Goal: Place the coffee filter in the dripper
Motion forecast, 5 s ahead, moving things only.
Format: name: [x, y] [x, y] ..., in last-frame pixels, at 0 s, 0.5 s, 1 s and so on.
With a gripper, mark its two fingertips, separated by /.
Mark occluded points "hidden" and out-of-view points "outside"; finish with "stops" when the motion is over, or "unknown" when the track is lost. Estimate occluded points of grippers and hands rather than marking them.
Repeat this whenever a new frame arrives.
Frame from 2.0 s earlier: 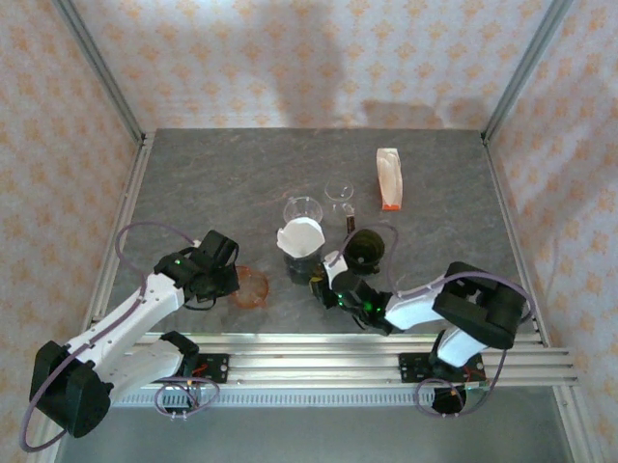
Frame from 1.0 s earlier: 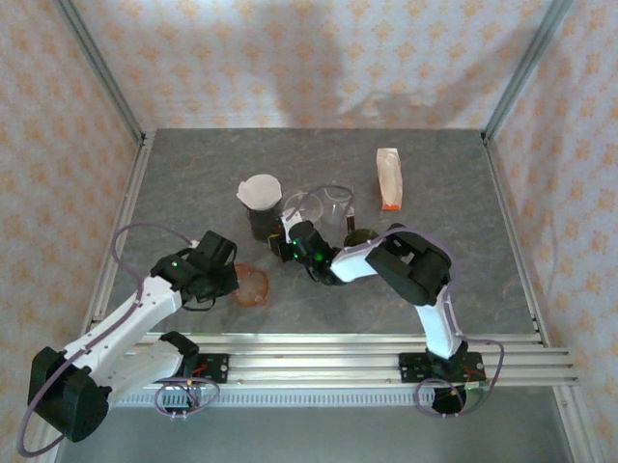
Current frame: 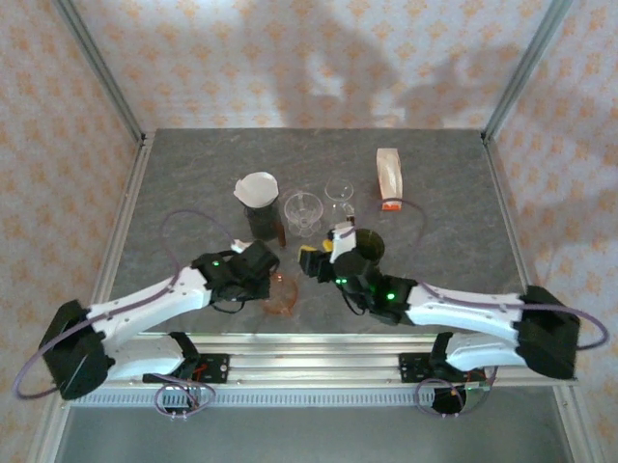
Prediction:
orange glass server: [278, 293] [321, 290] stops
dark green dripper: [364, 251] [364, 251] [363, 251] [362, 251] [362, 247] [347, 257] [332, 268] [320, 275] stops
robot's left gripper: [257, 285]/[257, 285] [303, 278]/[303, 278] [297, 274]/[315, 277] [256, 265]/[291, 266] [232, 279]/[264, 276] [230, 282]/[263, 278] [228, 280]/[260, 276] [228, 281]/[260, 277] [228, 283]/[260, 279] stops
robot's right gripper: [304, 247]/[324, 243] [369, 254]/[393, 257] [385, 247]/[411, 256] [379, 241]/[398, 249] [381, 245]/[382, 245] [375, 242]/[375, 242] [339, 268]/[339, 268] [337, 264]/[337, 264] [333, 264]/[339, 264] [337, 252]/[361, 252] [355, 209]/[375, 211]

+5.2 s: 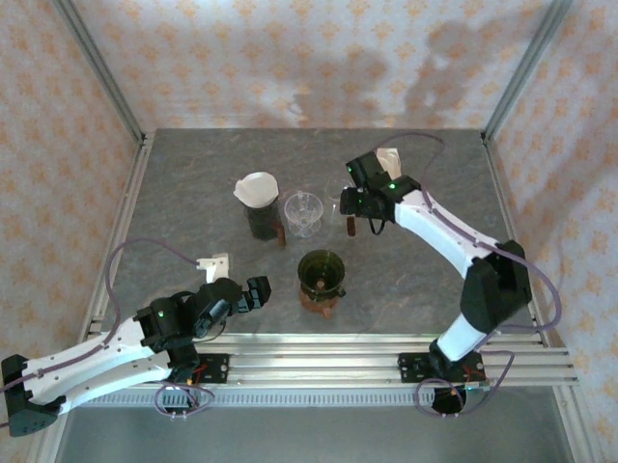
white paper coffee filter: hidden hidden hidden hidden hidden [392, 183] [395, 180] [404, 172] [404, 192] [365, 251] [323, 275]
robot's right gripper: [349, 204]/[368, 206] [378, 159]/[388, 161] [388, 162]/[395, 163] [391, 163]/[397, 164] [392, 161]/[398, 161] [395, 165]/[395, 165] [396, 161]/[397, 161] [406, 155]/[406, 155] [404, 171]/[404, 171] [369, 240]/[369, 240] [345, 261]/[345, 261]

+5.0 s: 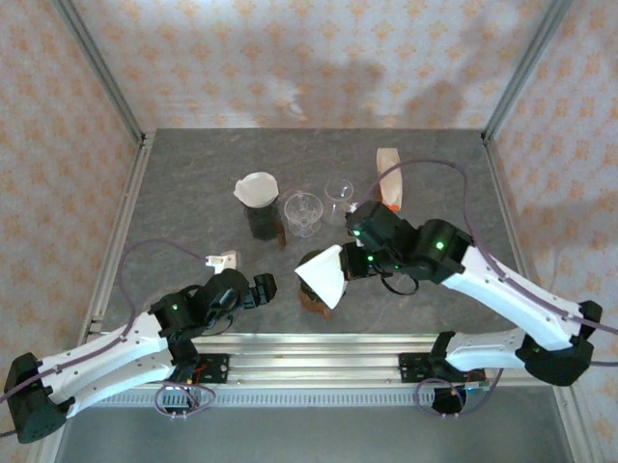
white paper coffee filter: [323, 275] [346, 262] [337, 266] [329, 270] [324, 270] stops
robot's left gripper: [239, 285]/[270, 280] [240, 283]/[272, 278] [245, 281]/[277, 278] [248, 278]/[280, 275] [252, 275]/[284, 272] [264, 260]/[293, 258] [291, 262]/[308, 265] [287, 268]/[301, 270] [283, 269]/[302, 272] stops
robot's right gripper: [345, 261]/[345, 261] [343, 250]/[343, 250] [336, 259]/[336, 259] [319, 263]/[319, 263] [309, 268]/[320, 265] [327, 259]/[348, 254] [339, 261]/[360, 257] [334, 258]/[350, 254] [338, 259]/[338, 259] [336, 259]/[341, 258] [319, 262]/[341, 255]

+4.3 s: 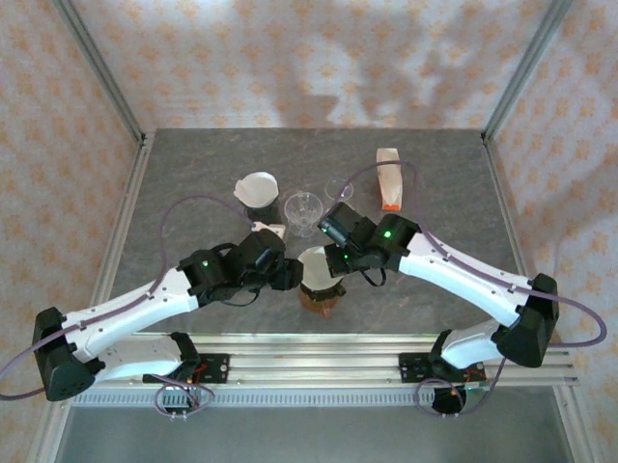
robot's right gripper: [338, 259]/[338, 259] [324, 256]/[347, 249] [319, 266]/[341, 258] [322, 274]/[344, 266] [321, 276]/[343, 267] [323, 267]/[346, 259] [336, 266]/[356, 261] [333, 265]/[354, 260] [337, 269]/[349, 267] stops

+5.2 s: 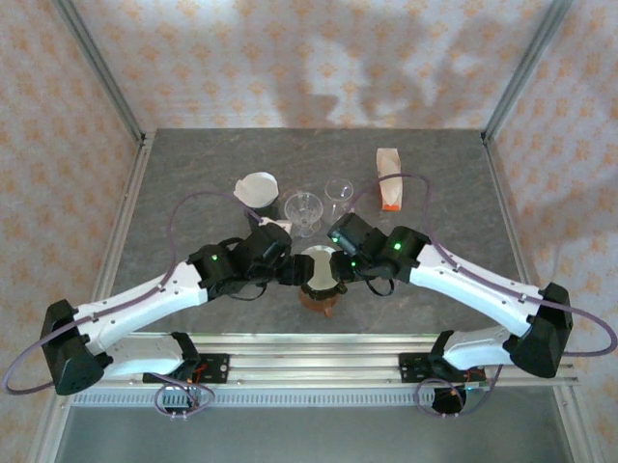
robot's left gripper: [285, 263]/[309, 266] [288, 265]/[304, 267] [288, 267]/[303, 269] [288, 269]/[302, 271] [286, 269]/[305, 271] [285, 263]/[301, 263] [287, 267]/[300, 267] [287, 267]/[300, 267] [285, 267]/[301, 267] [281, 263]/[306, 263] [261, 251]/[291, 250]
robot's right gripper: [337, 268]/[346, 267] [336, 269]/[347, 267] [334, 264]/[351, 261] [341, 263]/[354, 260] [342, 263]/[354, 260] [342, 263]/[354, 260] [342, 263]/[354, 261] [338, 264]/[357, 260] [340, 258]/[364, 254] [342, 255]/[367, 251] [358, 256]/[384, 253]

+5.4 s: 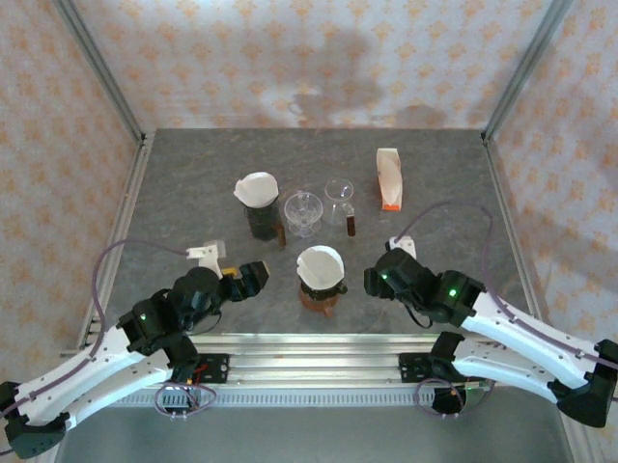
orange glass server: [320, 292] [320, 292] [320, 292] [308, 285] [296, 278] [287, 273] stops
dark green dripper: [322, 275] [322, 275] [322, 275] [308, 267] [295, 259] [285, 253] stops
white paper coffee filter: [321, 267] [321, 267] [321, 267] [307, 259] [294, 250] [283, 243] stops
clear glass carafe with wooden handle: [340, 204] [340, 204] [340, 204] [340, 204] [340, 204] [340, 204] [340, 204] [340, 204] [341, 208] [346, 232] [351, 256]
robot's left gripper: [236, 270]/[264, 264] [229, 279]/[258, 272] [226, 275]/[253, 268] [222, 277]/[250, 270] [222, 279]/[249, 272] [213, 282]/[240, 275] stops
robot's right gripper: [371, 274]/[396, 273] [359, 303]/[372, 302] [339, 303]/[346, 303] [335, 299]/[340, 300] [323, 291]/[328, 291] [302, 275]/[307, 276] [340, 236]/[359, 240] [348, 205]/[367, 208] [343, 210]/[360, 210] [342, 210]/[348, 209] [360, 243]/[366, 242]

